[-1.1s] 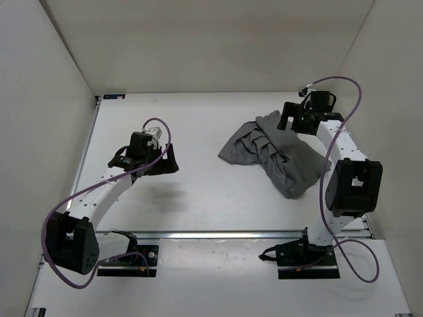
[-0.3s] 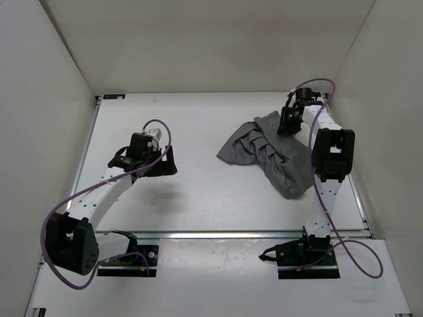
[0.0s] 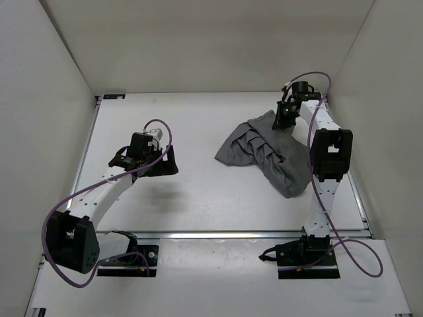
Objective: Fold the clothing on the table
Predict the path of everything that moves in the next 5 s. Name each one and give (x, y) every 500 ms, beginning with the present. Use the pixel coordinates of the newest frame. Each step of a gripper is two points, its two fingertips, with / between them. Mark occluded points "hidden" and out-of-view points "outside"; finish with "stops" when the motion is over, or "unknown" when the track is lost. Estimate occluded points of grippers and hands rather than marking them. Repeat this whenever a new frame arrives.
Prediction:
grey pleated skirt: (272, 153) (236, 130) (225, 151) (233, 174) (234, 173) (235, 173) (235, 173) (235, 172) (228, 165) (221, 131) (221, 118)
robot's left gripper: (157, 171)/(178, 170) (156, 153)/(177, 151) (155, 158)/(175, 155) (167, 178)/(186, 176) (168, 188)/(187, 185) (172, 196)/(190, 194) (174, 194)/(191, 192) (183, 196)/(189, 195) (179, 195)/(179, 195) (178, 185)/(179, 185) (176, 65)/(177, 65)
robot's right gripper: (273, 127)/(273, 127) (238, 65)/(238, 65) (268, 168)/(274, 169) (251, 175)/(263, 175) (251, 215)/(264, 218) (248, 221)/(258, 225) (250, 220)/(250, 220) (251, 217)/(252, 217) (259, 198)/(259, 198) (252, 174)/(253, 174) (277, 59)/(278, 59)

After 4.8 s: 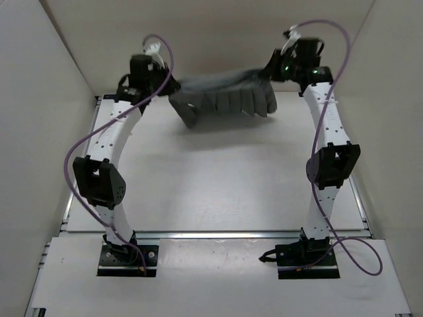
grey pleated skirt: (222, 96) (221, 147) (216, 169) (209, 176) (209, 175) (209, 175) (208, 174) (209, 163) (211, 153) (210, 159) (213, 156)
robot's left gripper: (178, 84)/(179, 84) (184, 144)/(185, 144) (174, 186)/(175, 186) (169, 173)/(184, 168) (171, 159)/(182, 156) (172, 182)/(172, 182) (170, 186)/(170, 186) (175, 186)/(175, 186) (202, 169)/(202, 169) (204, 168)/(204, 168) (183, 163)/(190, 160)
robot's right gripper: (262, 75)/(263, 75) (269, 143)/(270, 143) (260, 191)/(260, 191) (253, 161)/(259, 163) (256, 149)/(272, 151) (256, 167)/(272, 169) (250, 166)/(258, 165) (253, 153)/(253, 153) (218, 140)/(218, 140) (201, 162)/(207, 161) (225, 124)/(226, 124)

